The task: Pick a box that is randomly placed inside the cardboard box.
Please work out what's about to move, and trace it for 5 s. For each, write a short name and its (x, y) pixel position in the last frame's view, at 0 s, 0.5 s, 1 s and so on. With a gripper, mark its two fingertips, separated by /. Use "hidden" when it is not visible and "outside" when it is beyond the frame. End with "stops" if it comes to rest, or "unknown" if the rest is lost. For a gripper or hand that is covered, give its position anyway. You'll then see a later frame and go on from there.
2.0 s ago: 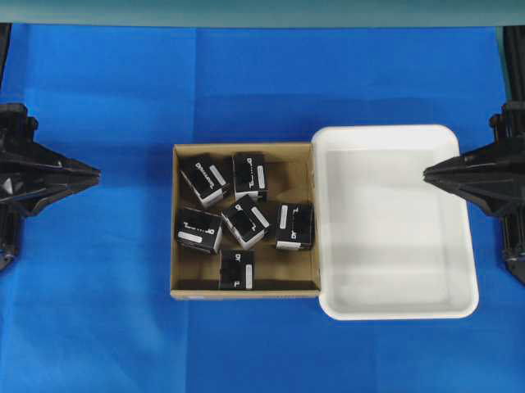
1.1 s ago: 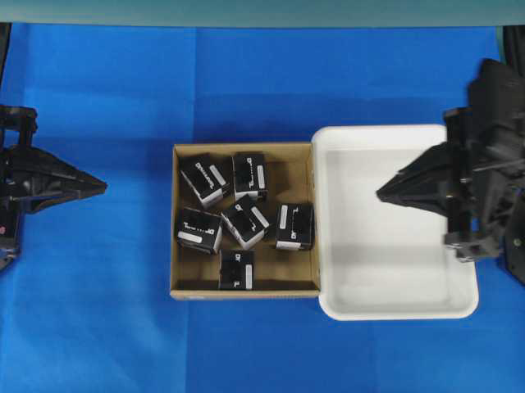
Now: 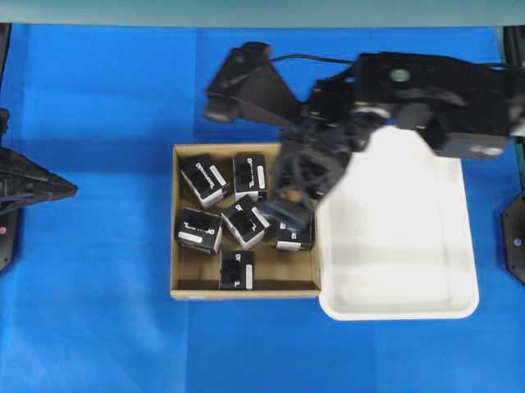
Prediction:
small black box with white label: (205, 180) (205, 180) (205, 180) (205, 180) (205, 180) (205, 180) (203, 181) (204, 181) (198, 179) (188, 156) (210, 131)
robot's left gripper: (76, 189)/(76, 189) (65, 191)/(65, 191) (51, 191)/(51, 191) stops
robot's right gripper: (283, 183)/(284, 181) (227, 179)/(229, 177) (198, 168)/(200, 167) (186, 175)/(192, 169) (175, 186)/(218, 154) (179, 186)/(221, 154) (178, 192)/(219, 162) (181, 191)/(218, 167) (176, 181)/(204, 168) (166, 155)/(196, 139) (189, 129)/(221, 109)

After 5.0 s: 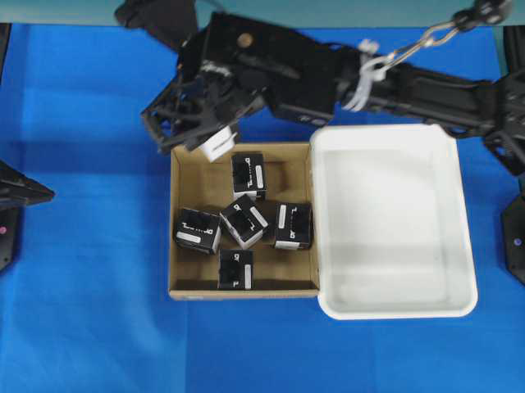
small black box with white label: (209, 132) (268, 120) (328, 122) (361, 125) (369, 129) (365, 140) (357, 153) (350, 163) stops
robot's left gripper: (52, 195)/(52, 195) (51, 194)/(51, 194) (53, 193)/(53, 193) (60, 193)/(60, 193) stops
robot's right gripper: (187, 131)/(220, 111) (247, 117)/(281, 96) (313, 113)/(348, 93) (355, 124)/(384, 106) (369, 142)/(385, 111) (353, 158)/(353, 125) (355, 179)/(354, 148) (348, 179)/(347, 148) (346, 185)/(345, 135) (343, 165)/(345, 109) (346, 148)/(357, 87)

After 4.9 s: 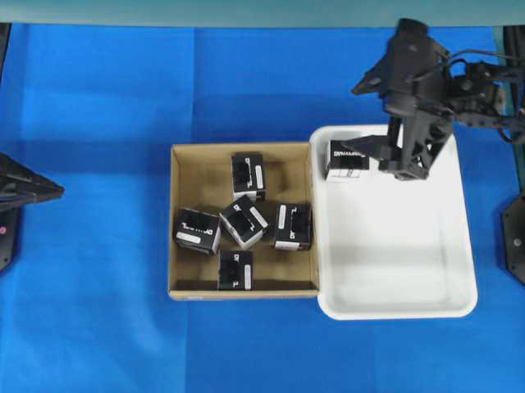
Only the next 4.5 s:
robot's right gripper: (345, 146)/(355, 85) (347, 167)/(356, 103) (373, 175)/(381, 105) (423, 182)/(427, 107) (441, 193)/(442, 116) (458, 191)/(458, 115) (464, 191)/(465, 114) (473, 189)/(473, 112) (473, 191)/(473, 114) (471, 192)/(472, 116)

